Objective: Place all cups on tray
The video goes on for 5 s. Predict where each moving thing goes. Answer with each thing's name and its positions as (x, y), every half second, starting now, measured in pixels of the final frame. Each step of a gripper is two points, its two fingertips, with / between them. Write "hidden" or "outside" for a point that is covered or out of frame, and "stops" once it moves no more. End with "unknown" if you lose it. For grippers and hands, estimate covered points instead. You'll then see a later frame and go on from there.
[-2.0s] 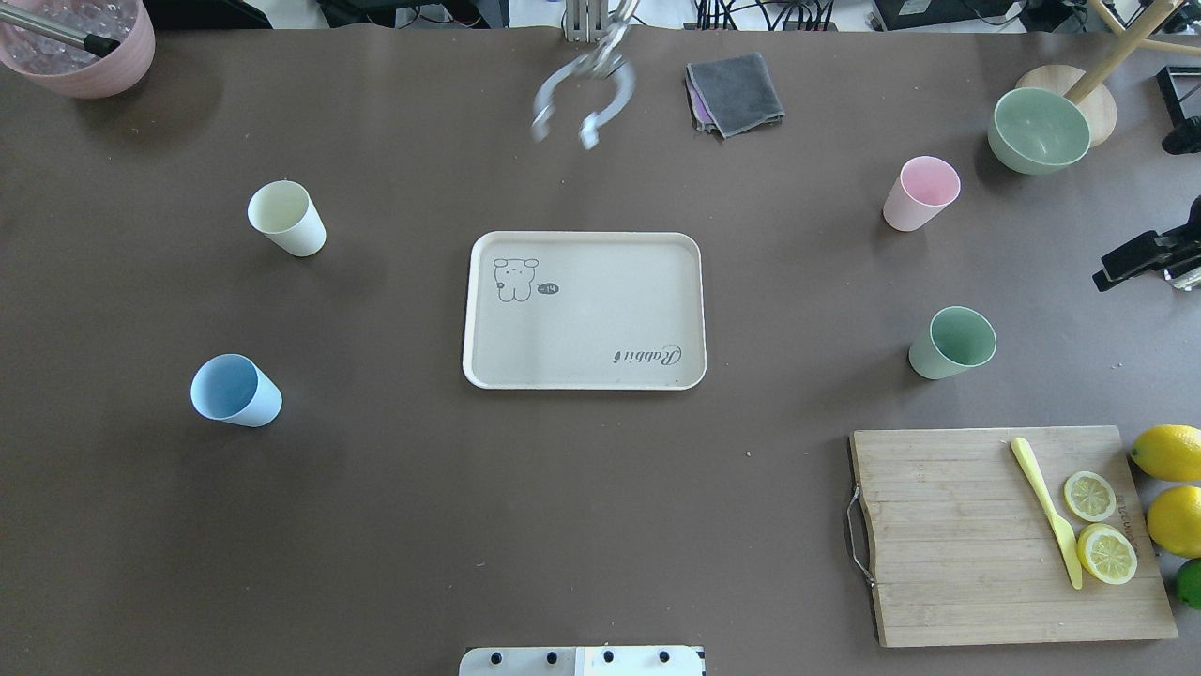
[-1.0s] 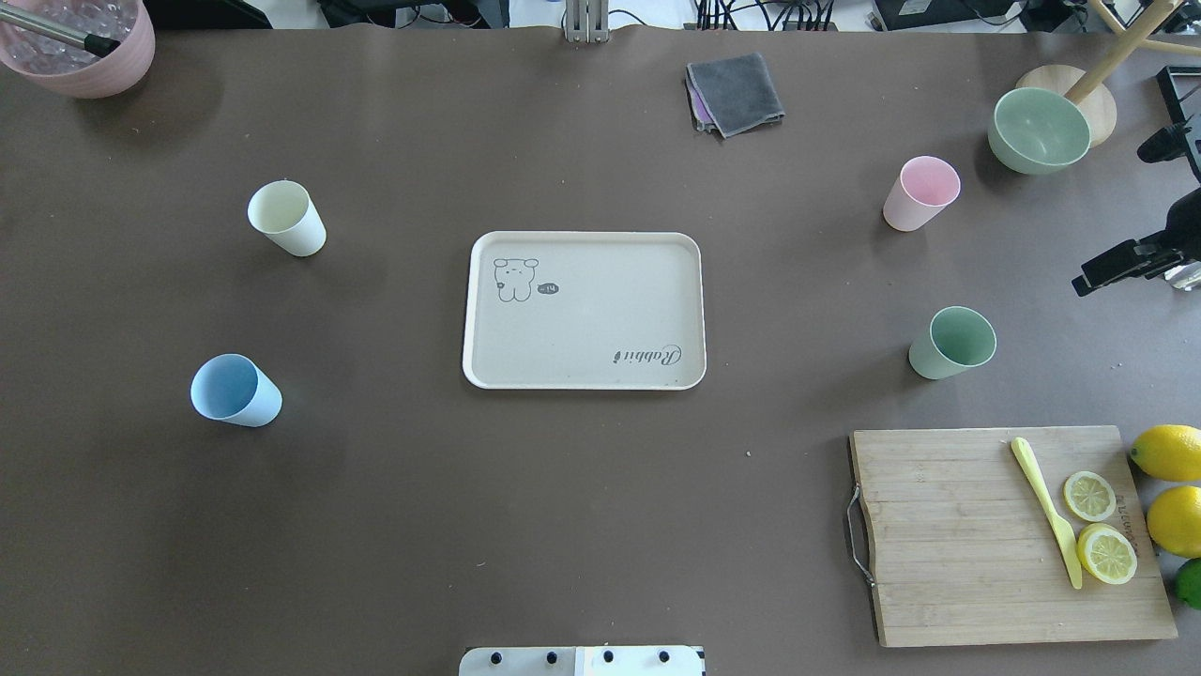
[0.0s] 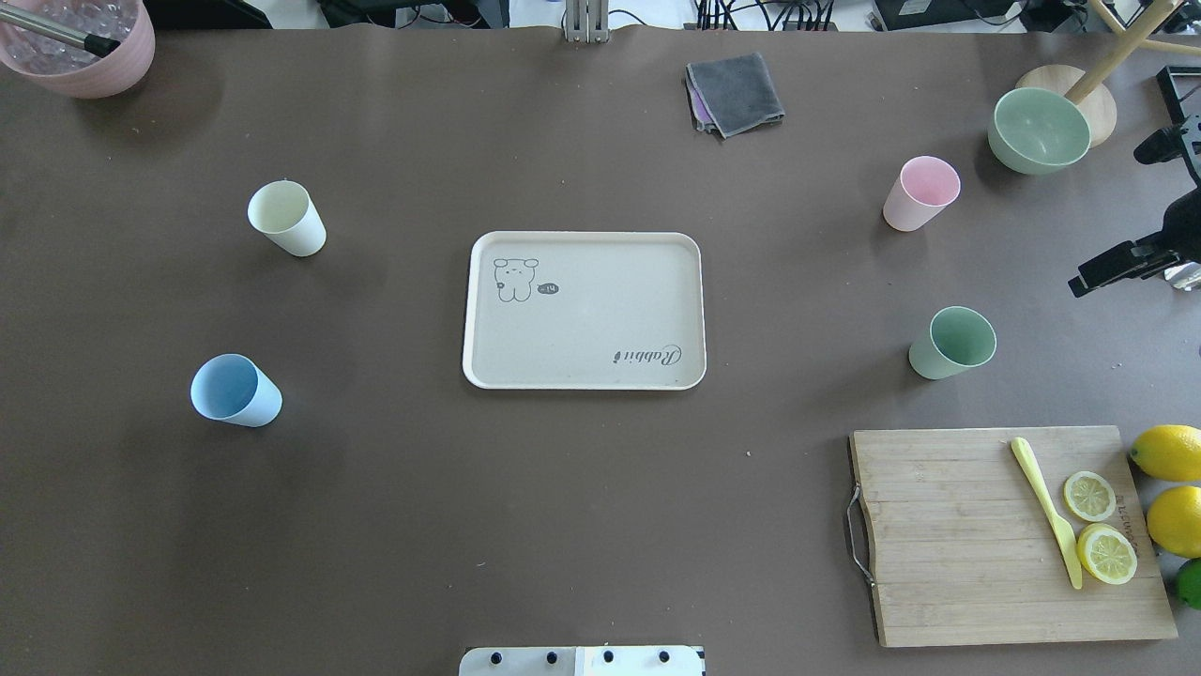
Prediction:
green cup: (951, 342) (951, 342) (951, 342) (951, 341) (950, 339) (936, 331) (873, 298) (818, 286) (769, 291) (721, 295) (700, 303)
blue cup: (236, 391) (236, 391) (236, 391) (236, 391) (236, 391) (236, 391) (236, 391) (236, 391) (236, 391) (236, 391) (291, 372)
robot's left gripper: outside outside outside outside outside outside outside/(60, 230) (127, 267)/(196, 270) (183, 335)/(249, 344) (167, 367)/(233, 378) (192, 384)/(224, 390)
robot's right gripper: (1062, 298)/(1121, 279) (1042, 302)/(1098, 281) (998, 308)/(1057, 294) (958, 323)/(1017, 312) (956, 336)/(1002, 327) (970, 330)/(972, 330) (915, 293)/(916, 293) (819, 289)/(821, 289) (759, 294)/(761, 295) (738, 298)/(739, 299) (725, 302)/(727, 302)

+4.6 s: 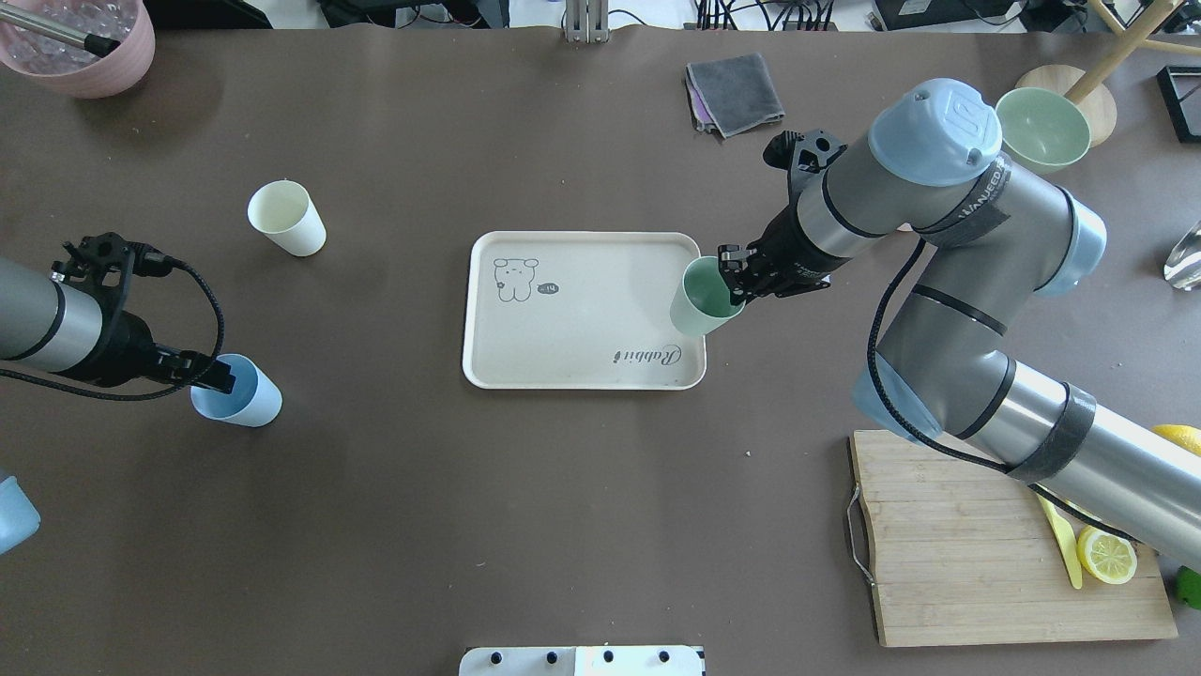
green cup: (708, 297) (698, 306) (688, 315) (678, 324) stops
blue cup: (236, 391) (311, 366) (386, 341) (460, 316) (495, 323) (504, 327) (513, 330) stops
pink cup: hidden hidden hidden (921, 193) (921, 193) (921, 193) (921, 193) (921, 193) (922, 194) (918, 195) (883, 190)
robot's left gripper: (166, 372)/(231, 383) (206, 385)/(222, 388) (304, 341)/(306, 341) (426, 310)/(428, 310) (489, 327)/(491, 327) (497, 327)/(501, 328) (464, 280)/(504, 283) (378, 199)/(446, 207) (344, 184)/(412, 193) (252, 181)/(317, 200) (176, 190)/(239, 211)
robot's right gripper: (735, 300)/(737, 300) (722, 303)/(724, 303) (713, 315)/(715, 315) (695, 322)/(714, 323) (713, 263)/(776, 275) (819, 202)/(884, 212) (904, 179)/(966, 182) (947, 191)/(1007, 191) (941, 200)/(994, 200) (942, 207)/(957, 208) (884, 192)/(886, 192)

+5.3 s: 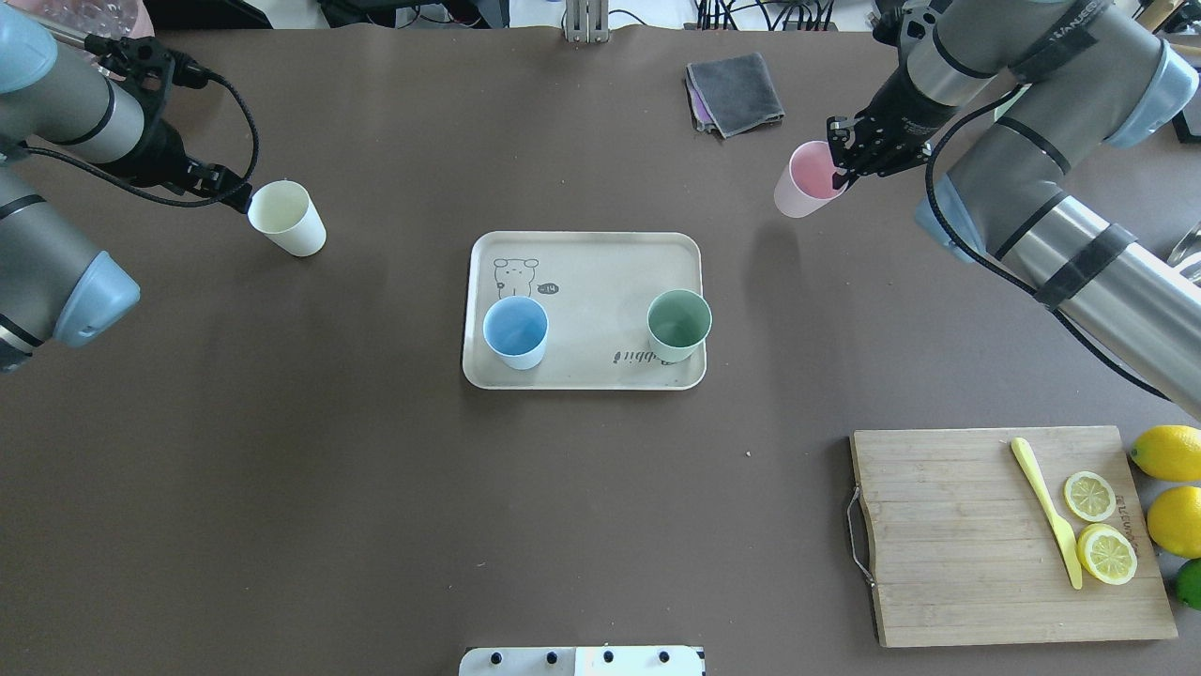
pink cup: (811, 178) (717, 217) (689, 233) (668, 253) stops
cream cup: (287, 218) (287, 218) (287, 218) (408, 204) (527, 253) (552, 271) stops
robot's left gripper: (194, 184)/(254, 201) (219, 193)/(270, 206) (255, 212)/(286, 218) (375, 193)/(377, 193) (511, 250)/(512, 250) (492, 243)/(532, 243) (271, 178)/(344, 191) outside/(51, 179) outside outside outside
robot's right gripper: (812, 194)/(815, 194) (736, 230)/(739, 230) (710, 248)/(713, 249) (689, 262)/(695, 264) (730, 198)/(785, 218) (786, 177)/(850, 201) (905, 179)/(969, 196) (1118, 220)/(1182, 223) outside outside outside

